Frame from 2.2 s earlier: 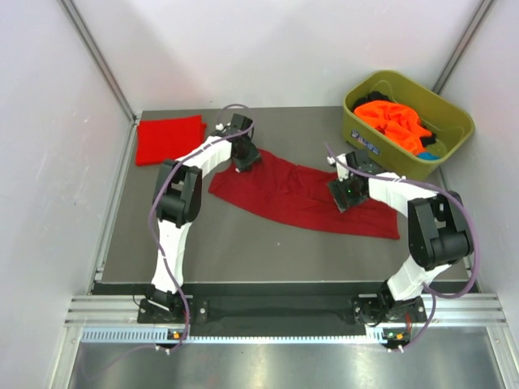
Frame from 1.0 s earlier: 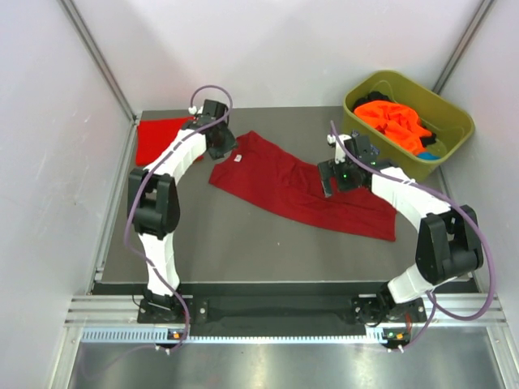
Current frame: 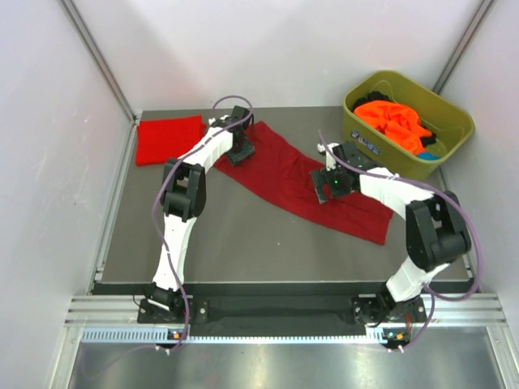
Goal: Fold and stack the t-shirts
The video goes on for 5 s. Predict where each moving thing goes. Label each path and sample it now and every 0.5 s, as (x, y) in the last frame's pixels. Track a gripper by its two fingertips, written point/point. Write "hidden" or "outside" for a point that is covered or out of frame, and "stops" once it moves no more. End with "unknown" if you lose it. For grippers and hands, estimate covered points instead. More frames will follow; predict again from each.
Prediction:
robot's left gripper: (238, 165)/(247, 159) (240, 152)/(250, 145) (216, 156)/(227, 150) (212, 180)/(222, 173) (218, 185)/(229, 178) (227, 172)/(236, 165) (232, 161)/(234, 159) (232, 141)/(232, 141) (233, 137)/(233, 137) (229, 148)/(233, 144) (249, 157)/(254, 154)
robot's right gripper: (319, 199)/(342, 190) (327, 206)/(348, 193) (324, 205)/(346, 196) (324, 204)/(348, 203) (324, 220)/(350, 225) (307, 212)/(334, 207) (304, 213)/(330, 204) (301, 215)/(327, 207) (285, 239)/(311, 227) (294, 244)/(305, 240) (295, 244)/(300, 241)

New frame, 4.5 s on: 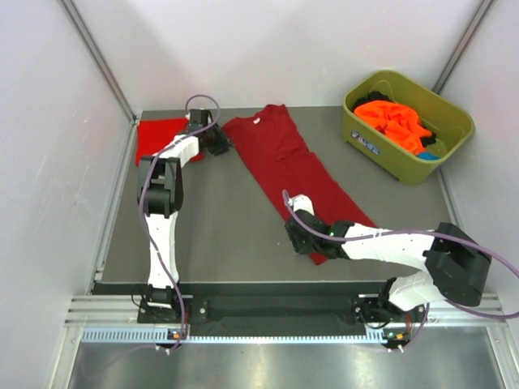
dark red t-shirt: (301, 185) (301, 185) (301, 185) (298, 186) (293, 190) (290, 190) (286, 187) stops
robot's left gripper: (228, 149)/(232, 145) (254, 158)/(259, 155) (264, 179)/(269, 177) (243, 174)/(249, 171) (230, 162)/(237, 158) (241, 152)/(241, 152) (240, 138)/(242, 137) (222, 168)/(231, 162) (241, 222)/(252, 219) (246, 231)/(257, 227) (248, 211)/(259, 207)
robot's right gripper: (295, 245)/(305, 240) (296, 242)/(301, 240) (309, 253)/(316, 250) (304, 262)/(304, 262) (283, 270)/(284, 269) (277, 255)/(283, 253) (303, 225)/(309, 224) (292, 239)/(298, 237) (298, 250)/(298, 250) (299, 247)/(301, 247) (293, 249)/(300, 246)

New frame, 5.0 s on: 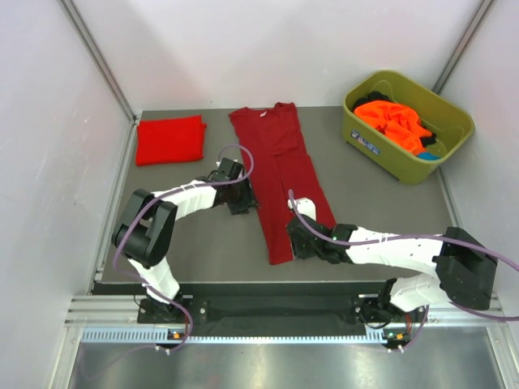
robot's left gripper: (249, 211)/(259, 207) (255, 206)/(255, 206) (247, 207)/(247, 207) (253, 208)/(260, 207) (256, 205)/(256, 205) (243, 203)/(243, 203) (234, 201)/(234, 201) (235, 202)/(235, 202) (235, 202)/(237, 202) (231, 219)/(237, 216) (252, 243)/(260, 241)
robot's right gripper: (293, 249)/(301, 246) (301, 251)/(301, 251) (304, 254)/(304, 254) (289, 248)/(291, 247) (274, 253)/(275, 253) (278, 263)/(278, 263) (266, 254)/(266, 254) (270, 261)/(270, 261) (268, 249)/(268, 249) (274, 256)/(274, 256) (287, 222)/(296, 220)

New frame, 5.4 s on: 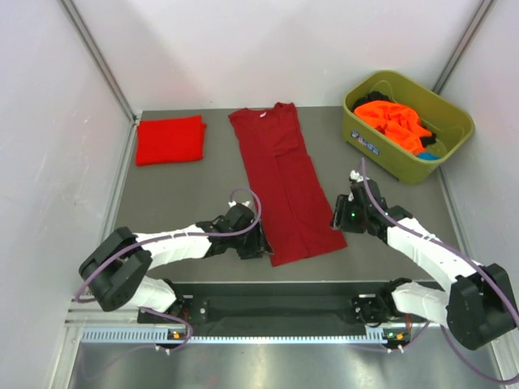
dark red t-shirt: (284, 186) (284, 186) (283, 187) (281, 189) (276, 195) stops
robot's left gripper: (263, 255)/(272, 252) (270, 254)/(274, 252) (266, 254)/(266, 254) (258, 258)/(258, 258) (240, 270)/(246, 268) (249, 265)/(253, 264) (250, 275)/(252, 275) (246, 267)/(255, 265) (244, 275)/(251, 273) (249, 272)/(249, 272) (247, 269)/(247, 269)
robot's right gripper: (331, 224)/(341, 226) (335, 238)/(344, 240) (336, 241)/(345, 243) (335, 250)/(335, 250) (319, 265)/(319, 265) (321, 266)/(321, 266) (322, 265)/(322, 265) (323, 267)/(323, 267) (322, 267)/(322, 267) (320, 271)/(320, 271) (318, 262)/(318, 262)

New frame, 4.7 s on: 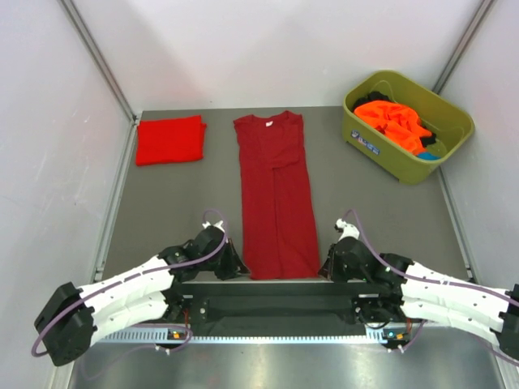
dark red t-shirt: (277, 198) (277, 193) (275, 177) (274, 165) (273, 160) stops
robot's left gripper: (249, 273)/(249, 273) (244, 254)/(244, 254) (245, 204)/(245, 204) (243, 161)/(243, 161) (243, 158)/(243, 158) (228, 153)/(232, 149) (239, 156)/(243, 155) (238, 154)/(245, 152) (239, 155)/(246, 156) (237, 157)/(244, 159) (236, 157)/(244, 160)
robot's right gripper: (319, 272)/(319, 272) (316, 254)/(316, 254) (312, 200)/(312, 200) (305, 157)/(305, 157) (306, 156)/(306, 156) (301, 142)/(305, 142) (304, 170)/(305, 170) (296, 149)/(297, 149) (301, 153)/(304, 153) stops

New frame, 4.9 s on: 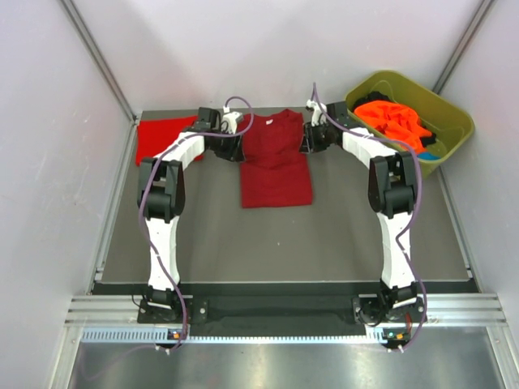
dark red t-shirt: (273, 160) (273, 160) (273, 160) (273, 160) (274, 159) (274, 159) (274, 159) (275, 161) (279, 174) (279, 190) (279, 190)
robot's left gripper: (236, 158)/(244, 160) (234, 156)/(242, 159) (235, 155)/(243, 158) (235, 153)/(243, 156) (233, 151)/(242, 153) (227, 148)/(237, 148) (236, 197)/(246, 193) (245, 203)/(246, 203) (242, 219)/(242, 219) (223, 234)/(237, 229) (230, 192)/(242, 188)
robot's right gripper: (299, 152)/(303, 150) (298, 154)/(301, 153) (299, 152)/(299, 152) (300, 152)/(300, 152) (301, 151)/(301, 151) (303, 150)/(310, 150) (307, 185)/(315, 186) (309, 197)/(311, 197) (314, 219)/(314, 219) (318, 237)/(323, 237) (311, 187)/(317, 187)

